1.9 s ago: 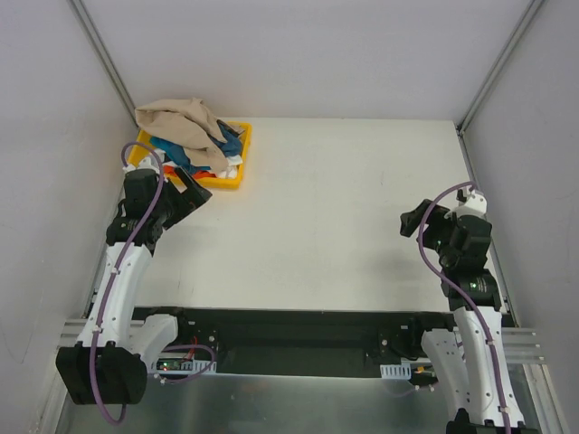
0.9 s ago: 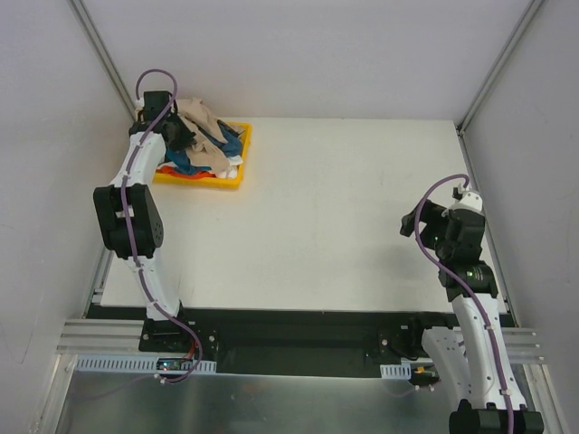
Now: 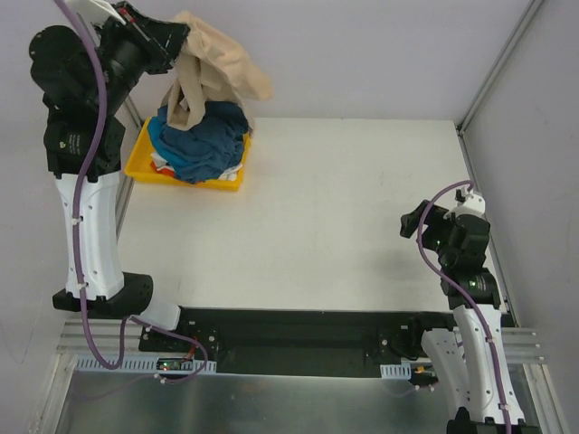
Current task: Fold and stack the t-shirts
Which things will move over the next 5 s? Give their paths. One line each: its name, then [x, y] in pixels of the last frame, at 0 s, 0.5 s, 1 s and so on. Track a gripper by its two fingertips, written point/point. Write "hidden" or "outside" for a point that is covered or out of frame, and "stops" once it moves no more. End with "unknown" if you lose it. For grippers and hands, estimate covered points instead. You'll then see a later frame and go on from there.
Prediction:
tan t-shirt: [215, 74] [281, 144] [336, 232] [324, 258] [324, 259] [327, 250] [314, 196] [313, 194] [310, 195] [312, 189] [303, 232]
robot's left gripper: [186, 24]/[187, 23] [280, 50]/[281, 50] [302, 129]/[303, 129] [243, 220]/[244, 220] [240, 228]/[241, 228] [241, 226]/[242, 226] [242, 225]/[243, 225] [244, 229]/[245, 229] [244, 228]/[245, 228] [227, 168]/[227, 168] [147, 161]/[147, 162]
robot's right gripper: [403, 217]/[432, 227] [405, 216]/[435, 226] [413, 219]/[444, 231] [385, 224]/[413, 234] [354, 270]/[385, 275] [349, 262]/[378, 271] [353, 193]/[381, 201] [358, 222]/[386, 228] [363, 220]/[365, 220] [395, 162]/[395, 162] [471, 167]/[471, 167]

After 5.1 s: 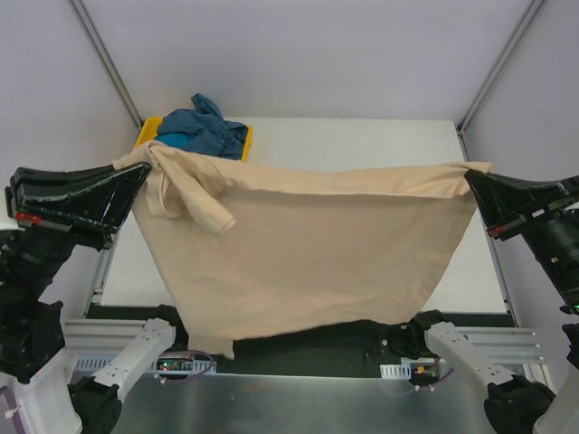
tan t-shirt: [300, 246] [334, 228] [313, 217] [317, 216] [327, 212] [350, 217] stops
robot's left gripper: [147, 150]/[148, 151] [260, 142]/[286, 132] [250, 189]/[276, 179] [229, 241]/[256, 231] [241, 242]/[268, 232] [257, 215]/[283, 205] [273, 178]/[298, 171] [272, 178]/[298, 172] [251, 169]/[279, 165] [251, 196]/[269, 194] [259, 209]/[259, 209]
robot's right gripper: [469, 167]/[470, 167] [443, 155]/[459, 161] [414, 186]/[445, 199] [351, 238]/[379, 246] [377, 212]/[398, 230] [416, 210]/[434, 232] [410, 196]/[433, 214] [411, 207]/[435, 225] [412, 212]/[437, 230] [408, 222]/[433, 240] [403, 229]/[427, 245]

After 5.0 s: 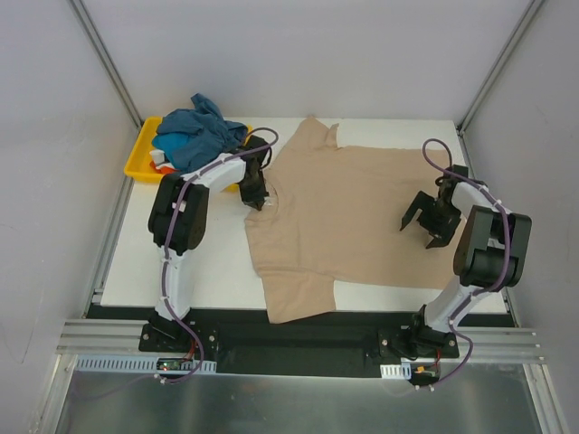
tan t-shirt: [351, 217] [349, 207] [349, 198] [349, 198] [349, 198] [349, 198] [349, 200] [348, 203] [348, 205] [349, 208] [349, 203]
robot's left gripper: [257, 208]/[257, 208] [256, 195]/[256, 195] [248, 186]/[273, 182] [253, 237]/[287, 237] [272, 288]/[287, 289] [279, 292]/[283, 292] [272, 291]/[272, 291] [266, 290]/[267, 291] [270, 287]/[270, 287] [262, 297]/[263, 297] [274, 258]/[275, 258]
robot's right gripper: [402, 229]/[427, 246] [401, 212]/[426, 227] [408, 207]/[433, 223] [431, 240]/[457, 262] [434, 245]/[458, 269] [435, 246]/[458, 271] [437, 248]/[458, 274] [447, 263]/[461, 285] [448, 275]/[452, 281] [450, 279]/[450, 280] [450, 268]/[450, 269]

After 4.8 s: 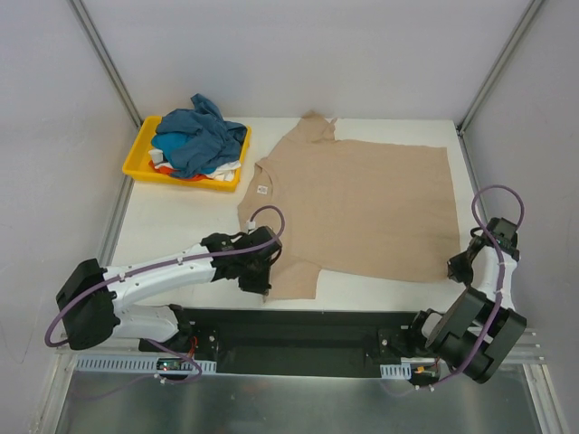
tan t-shirt: [347, 210] [352, 195] [353, 188] [353, 186] [352, 188] [351, 193] [350, 198] [337, 217] stops
robot's left gripper: [266, 290]/[267, 290] [284, 215]/[284, 215] [281, 180]/[281, 180] [280, 166]/[281, 166] [260, 166]/[289, 163] [267, 199]/[295, 194] [255, 231]/[282, 224] [243, 267]/[272, 259] [226, 260]/[255, 250] [235, 263]/[237, 261] [234, 268]/[236, 267]
robot's right gripper: [451, 276]/[451, 276] [457, 249]/[457, 250] [452, 220]/[453, 220] [456, 211]/[457, 212] [436, 193]/[462, 211] [396, 210]/[421, 224] [395, 231]/[420, 246] [394, 247]/[421, 262] [318, 247]/[337, 236] [277, 257]/[284, 248] [280, 259]/[286, 251]

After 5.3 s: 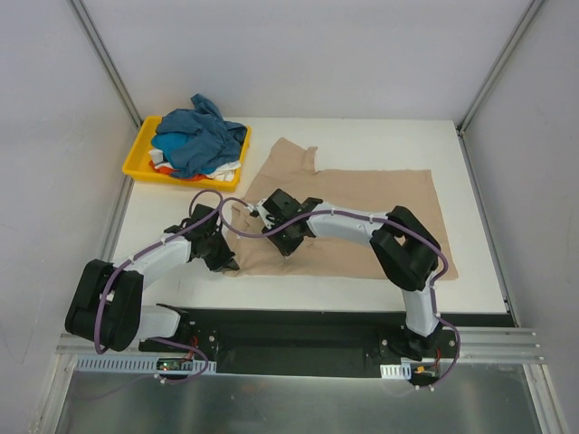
tan t-shirt: [337, 219] [337, 219] [337, 219] [337, 219] [336, 219] [330, 222] [330, 222] [330, 229] [329, 237] stops
robot's left gripper: [233, 268]/[234, 268] [233, 268]/[234, 268] [233, 269]/[234, 268] [233, 268]/[234, 268] [232, 270]/[235, 268] [233, 250]/[260, 238] [250, 245]/[278, 237] [248, 266]/[276, 257] [256, 219]/[286, 212] [256, 135]/[284, 132] [260, 144]/[284, 144]
robot's right gripper: [284, 253]/[287, 250] [286, 251]/[286, 250] [294, 234]/[294, 234] [311, 212]/[311, 212] [313, 212]/[340, 202] [361, 234]/[391, 237] [360, 239]/[389, 245] [362, 253]/[390, 261] [372, 224]/[401, 235] [385, 211]/[415, 222] [386, 214]/[415, 223]

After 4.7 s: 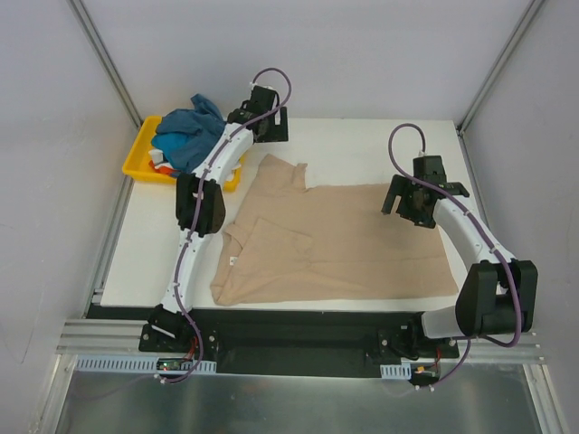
tan t-shirt: [329, 240] [329, 240] [329, 240] [329, 240] [329, 240] [329, 240] [329, 240] [329, 240] [330, 247] [331, 254] [332, 258]
robot's left gripper: [255, 139]/[282, 138] [262, 151]/[283, 151] [263, 156]/[276, 154] [273, 160]/[275, 159] [272, 161]/[273, 161] [278, 154]/[279, 155] [277, 165]/[278, 165] [281, 166]/[282, 166] [276, 192]/[277, 192] [256, 211]/[257, 211] [253, 238]/[254, 238]
robot's right gripper: [386, 212]/[415, 222] [386, 215]/[415, 225] [386, 216]/[415, 225] [387, 216]/[417, 225] [399, 204]/[428, 217] [409, 177]/[432, 186] [411, 180]/[425, 186] [417, 187]/[417, 187] [419, 198]/[420, 198] [434, 201]/[434, 201] [434, 208]/[435, 208]

